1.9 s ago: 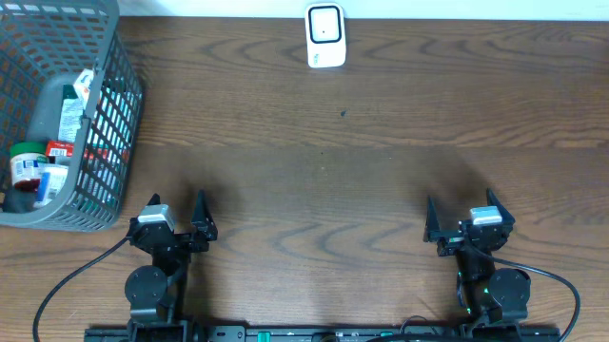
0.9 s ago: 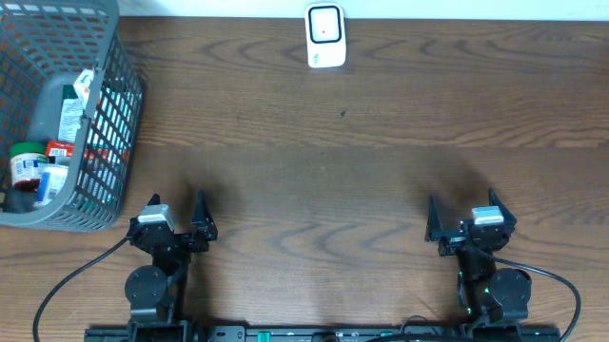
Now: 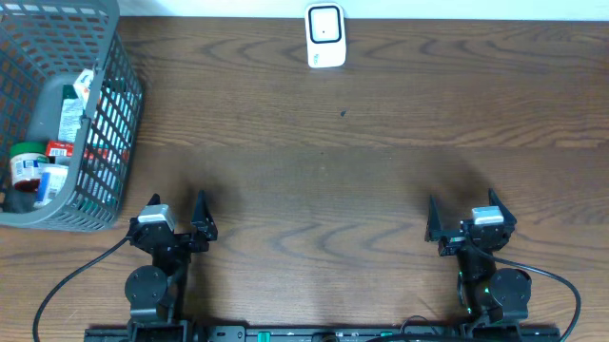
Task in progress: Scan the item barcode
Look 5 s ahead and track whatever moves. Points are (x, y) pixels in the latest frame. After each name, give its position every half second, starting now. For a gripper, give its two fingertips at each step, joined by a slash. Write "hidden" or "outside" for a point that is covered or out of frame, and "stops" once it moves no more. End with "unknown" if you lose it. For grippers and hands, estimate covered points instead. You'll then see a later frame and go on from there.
robot's left gripper: (160, 196)/(201, 192) (171, 197)/(214, 199) (130, 147)/(185, 148) (87, 38)/(146, 33) outside/(39, 71) outside/(30, 143) (15, 185)/(51, 158) (30, 177)/(67, 154) (38, 184)/(75, 162) (36, 182)/(74, 160) (31, 127)/(71, 108)

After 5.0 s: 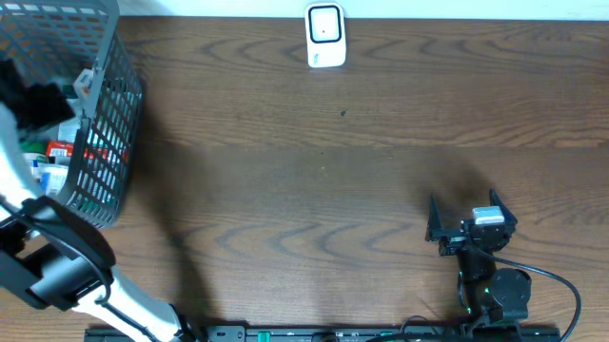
teal wipes packet: (111, 122) (111, 122) (111, 122) (111, 122) (126, 100) (145, 72) (201, 67) (346, 149) (390, 174) stops
small orange box: (87, 87) hidden (86, 80) hidden hidden hidden hidden (57, 93) stops
robot's left gripper: (31, 127)/(71, 108) (54, 102)/(95, 89) (84, 122)/(121, 113) (104, 128)/(116, 125) (77, 102)/(80, 101) outside (200, 86)/(204, 85) (336, 154)/(339, 154) (376, 180)/(402, 181) (384, 160)/(390, 161) (389, 179)/(390, 180)

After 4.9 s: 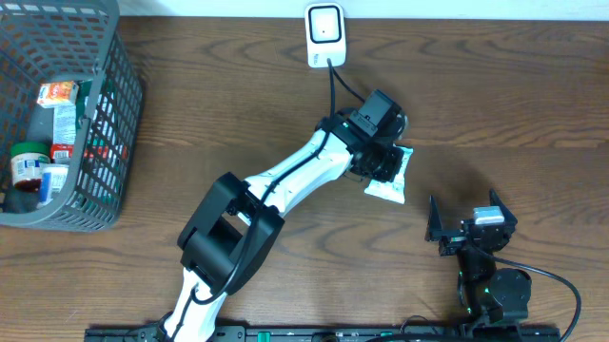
teal wipes packet: (390, 174) (390, 175) (389, 173) (388, 173) (388, 173) (388, 173) (388, 173) (388, 174) (395, 178) (404, 184) (404, 184)
robot's left gripper: (392, 172)/(394, 172) (384, 193)/(386, 193) (393, 163)/(394, 163) (387, 170)/(389, 171) (392, 149)/(393, 150) (371, 139)/(372, 139) (362, 142)/(363, 142) (365, 149)/(366, 150) (384, 172)/(385, 173) (387, 180)/(388, 181) (368, 164)/(373, 166)

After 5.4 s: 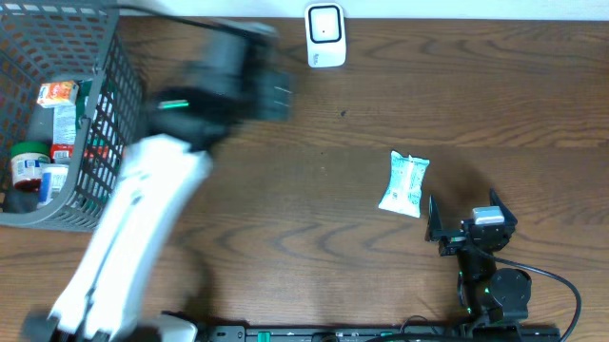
white tub with blue label: (57, 186) hidden (57, 186) (57, 186) (57, 186) (57, 186) hidden (42, 174) hidden (265, 121) (298, 140)
robot's left gripper: (226, 84)/(267, 83) outside/(24, 99) (22, 162)/(70, 145) (30, 176)/(77, 163) (35, 196)/(80, 181) (37, 203)/(80, 186) (44, 205)/(79, 190) outside/(15, 118) (36, 39)/(92, 29) (220, 102)/(260, 106) (297, 144)/(329, 152)

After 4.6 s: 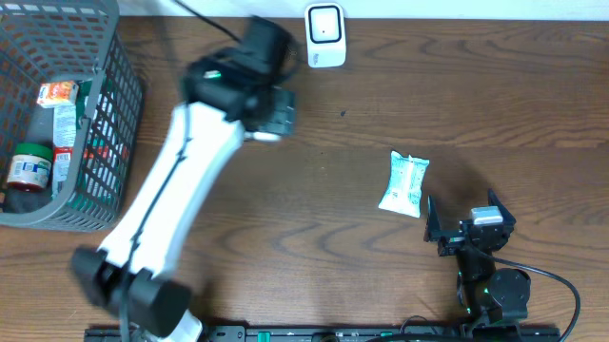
white tub with blue label: (265, 121) (307, 145) (335, 160) (345, 165) (354, 172) (356, 175) (358, 176) (360, 176) (361, 177) (364, 177) (367, 179)
robot's left gripper: (243, 112)/(281, 118) (305, 149)/(336, 157) (319, 155)/(350, 163) (331, 162)/(362, 171) (340, 167)/(370, 176) (339, 171)/(374, 182) (339, 172)/(374, 183) (340, 169)/(376, 179) (341, 166)/(378, 177) (343, 162)/(380, 173) (336, 156)/(373, 165)

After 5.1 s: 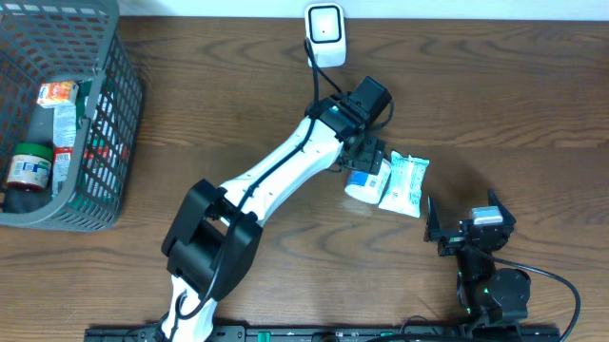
red stick sachet: (89, 152) (89, 152) (89, 152) hidden (89, 152) (89, 152) (89, 152) (89, 152) (74, 134) (96, 125) (173, 128)
robot's left gripper: (335, 154)/(372, 162) (334, 149)/(372, 158) (323, 131)/(363, 148) (196, 93)/(244, 94) (43, 108)/(89, 80) (21, 136)/(49, 101) (55, 147)/(75, 120) (79, 163)/(94, 143) (86, 153)/(87, 152) (12, 93)/(13, 91) (126, 89)/(128, 88)

